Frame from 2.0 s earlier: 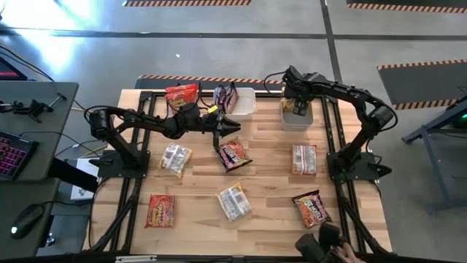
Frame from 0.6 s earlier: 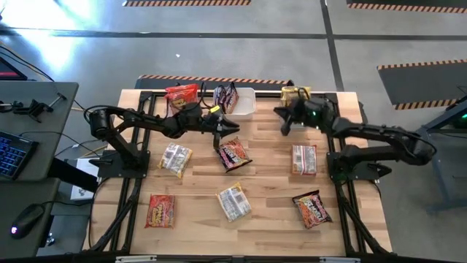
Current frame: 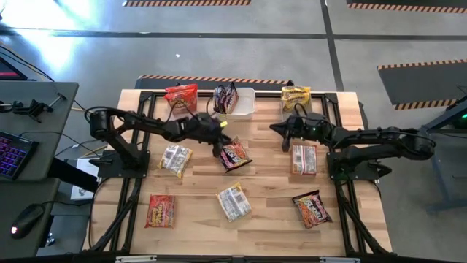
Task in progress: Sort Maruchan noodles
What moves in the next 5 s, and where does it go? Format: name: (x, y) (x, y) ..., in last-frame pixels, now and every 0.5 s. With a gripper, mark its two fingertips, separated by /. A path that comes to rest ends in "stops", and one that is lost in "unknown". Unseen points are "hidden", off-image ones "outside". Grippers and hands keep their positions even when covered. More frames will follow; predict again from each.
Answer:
black and pink noodle packet: (233, 155) (233, 155) (234, 155) (238, 156) (244, 157) (248, 159) (246, 161) (246, 161) (246, 161) (247, 159) (248, 157)
robot's left gripper: (231, 141)/(232, 143) (222, 146)/(224, 152) (218, 148)/(220, 154) (221, 150)/(221, 151) (236, 150)/(236, 150) (242, 152)/(242, 152) (233, 155)/(233, 156) (227, 153)/(228, 161) (231, 153)/(231, 159) (238, 150)/(238, 150) (241, 149)/(241, 149)
robot's right gripper: (269, 126)/(270, 126) (269, 128)/(269, 127) (269, 128)/(269, 127) (269, 130)/(269, 129) (267, 141)/(267, 136) (256, 149)/(255, 138) (254, 153)/(250, 144) (255, 150)/(252, 144) (254, 150)/(251, 143) (247, 150)/(244, 141) (251, 157)/(247, 148)

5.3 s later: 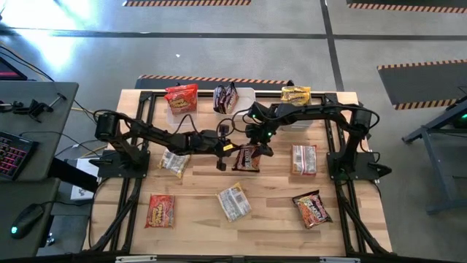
black and pink noodle packet: (248, 156) (244, 155) (239, 153) (239, 152) (237, 151) (236, 150) (235, 150) (233, 150) (231, 149) (230, 146) (232, 130)
robot's left gripper: (241, 148)/(241, 148) (237, 142)/(238, 144) (226, 153)/(227, 159) (229, 150)/(231, 157) (229, 147)/(231, 154) (227, 145)/(229, 152) (226, 145)/(229, 153) (226, 142)/(229, 151) (226, 142)/(229, 151) (228, 145)/(228, 149) (227, 132)/(227, 133)
robot's right gripper: (252, 157)/(249, 149) (249, 154)/(248, 151) (244, 151)/(243, 148) (243, 150)/(242, 147) (241, 149)/(239, 146) (240, 149)/(239, 146) (240, 149)/(239, 146) (239, 148)/(237, 145) (235, 146)/(234, 143) (234, 148)/(232, 143) (252, 134)/(252, 126)

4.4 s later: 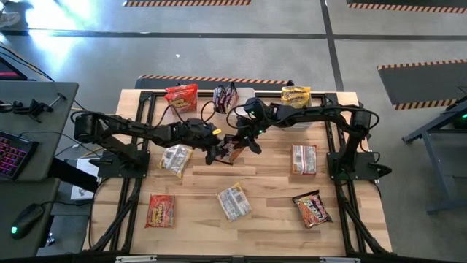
black and pink noodle packet: (230, 149) (231, 133) (233, 118) (234, 102) (234, 101) (232, 100) (231, 102) (229, 102) (228, 104) stops
white plastic bin with dark packets: (235, 104) (235, 104) (235, 104) (235, 104) (235, 104) (235, 104) (232, 105) (230, 107) (228, 109) stops
robot's left gripper: (228, 145)/(229, 151) (227, 135)/(227, 136) (233, 115)/(233, 116) (235, 98)/(236, 99) (237, 91)/(238, 91) (235, 94)/(236, 94) (232, 94)/(232, 95) (229, 97)/(230, 97) (229, 99)/(230, 99) stops
robot's right gripper: (234, 148)/(232, 144) (246, 136)/(245, 127) (265, 125)/(265, 125) (270, 125)/(270, 124) stops

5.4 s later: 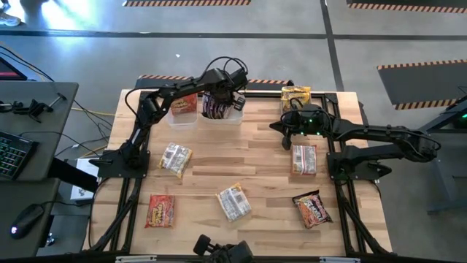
black and pink noodle packet: (224, 104) (225, 103) (225, 103) (225, 103) (225, 103) (224, 102) (224, 102) (224, 102) (230, 102) stops
white plastic bin with dark packets: (223, 109) (223, 107) (223, 107) (223, 107) (223, 107) (222, 107) (222, 107) (222, 107) (228, 107) (232, 106) (232, 106)
robot's left gripper: (225, 102)/(226, 103) (226, 99)/(230, 102) (223, 95)/(228, 98) (227, 96)/(228, 97) (219, 97)/(219, 97) (217, 94)/(220, 96) (232, 91)/(235, 93) (236, 105)/(237, 105) (247, 104)/(247, 104) (255, 104)/(255, 104) (252, 114)/(252, 114)

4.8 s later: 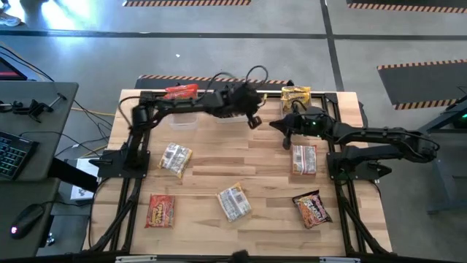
red noodle packet: (161, 211) (161, 211) (161, 211) (161, 211) (163, 210) (166, 209) (169, 207) (183, 198) (201, 182) (210, 168) (208, 162)
robot's left gripper: (258, 106)/(258, 106) (238, 131)/(238, 131) (211, 172)/(211, 172) (184, 202)/(185, 202) (145, 225)/(152, 226) (143, 220)/(153, 223) (150, 216)/(156, 219) (172, 203)/(172, 203) (190, 184)/(190, 184) (206, 169)/(206, 169) (205, 161)/(205, 161)
robot's right gripper: (269, 123)/(269, 123) (269, 123)/(269, 123) (269, 123)/(269, 123) (269, 123)/(269, 123) (269, 123)/(269, 123) (269, 123)/(269, 123) (269, 123)/(269, 123) (269, 123)/(269, 123) (264, 134)/(264, 132) (244, 154)/(243, 145) (227, 163)/(226, 154)

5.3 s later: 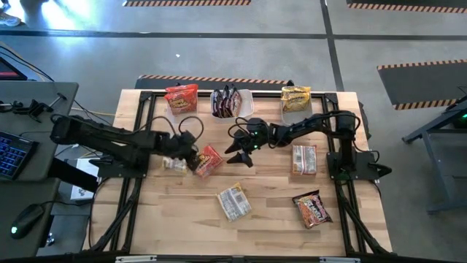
robot's left gripper: (197, 153)/(199, 156) (198, 156)/(202, 161) (205, 158)/(205, 159) (210, 155)/(210, 155) (211, 157)/(211, 157) (212, 156)/(212, 156) (211, 149)/(212, 154) (211, 147)/(212, 156) (210, 155)/(210, 165) (211, 155)/(210, 165) (210, 158)/(210, 159)
robot's right gripper: (227, 162)/(225, 154) (227, 165)/(225, 157) (228, 159)/(227, 151) (227, 159)/(227, 152) (222, 165)/(221, 157) (219, 169)/(217, 164) (219, 165)/(218, 161) (218, 165)/(216, 160) (216, 164)/(214, 159) stops

